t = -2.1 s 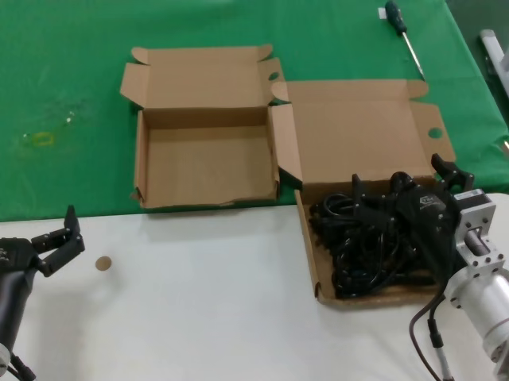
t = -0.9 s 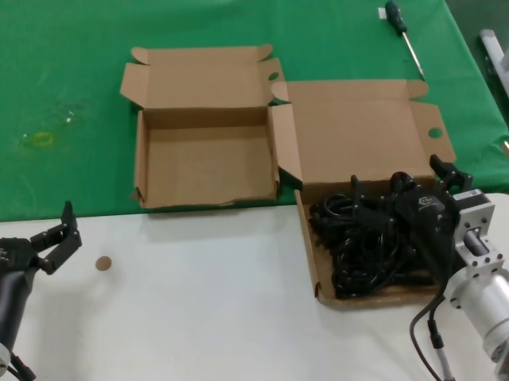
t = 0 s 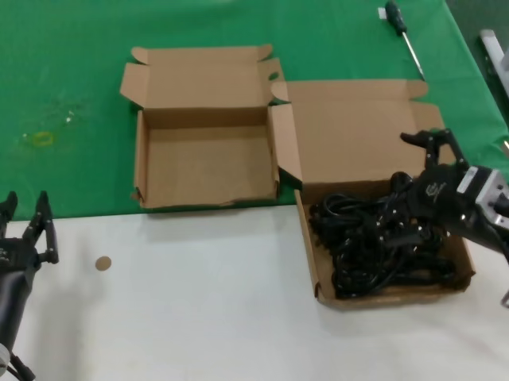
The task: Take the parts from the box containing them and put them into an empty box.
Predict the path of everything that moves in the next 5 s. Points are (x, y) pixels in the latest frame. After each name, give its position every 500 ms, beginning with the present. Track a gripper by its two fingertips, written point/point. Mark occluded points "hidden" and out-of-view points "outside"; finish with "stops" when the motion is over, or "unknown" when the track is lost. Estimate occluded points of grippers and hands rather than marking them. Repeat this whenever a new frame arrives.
black coiled power cord: (375, 237) (375, 237) (375, 237) (375, 237) (375, 236) (371, 232) (364, 219) (353, 204) (263, 177) (221, 166) (209, 156)
robot's left gripper: (15, 199)/(45, 197) (25, 197)/(36, 197) stops
robot's right gripper: (361, 210)/(405, 138) (370, 251)/(365, 164) (394, 244)/(370, 168) (400, 239)/(373, 171) (390, 239)/(368, 180) (381, 229)/(368, 194) (380, 221)/(375, 206) (365, 198)/(362, 186) (272, 172)/(270, 159) (207, 159)/(204, 147) (209, 153)/(207, 142)

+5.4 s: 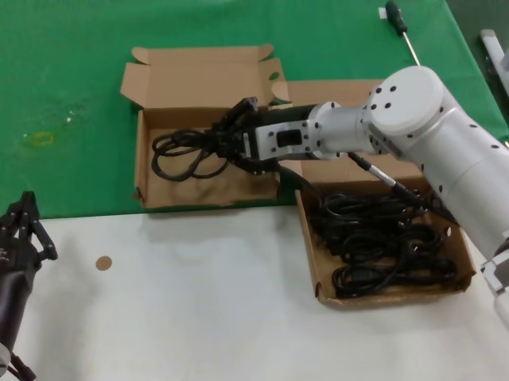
robot's left gripper: (27, 197)/(34, 197) (27, 197)/(34, 197) (27, 197)/(34, 197) (25, 198)/(36, 197) (16, 199)/(44, 197) outside/(62, 202) outside/(69, 205) outside/(72, 207) stops
robot's right gripper: (215, 147)/(212, 134) (221, 150)/(217, 126) (229, 156)/(223, 101) (231, 164)/(227, 94) (227, 170)/(245, 96) (240, 171)/(280, 105) (272, 171)/(329, 120) (318, 175)/(388, 142) (357, 180)/(432, 161) stops

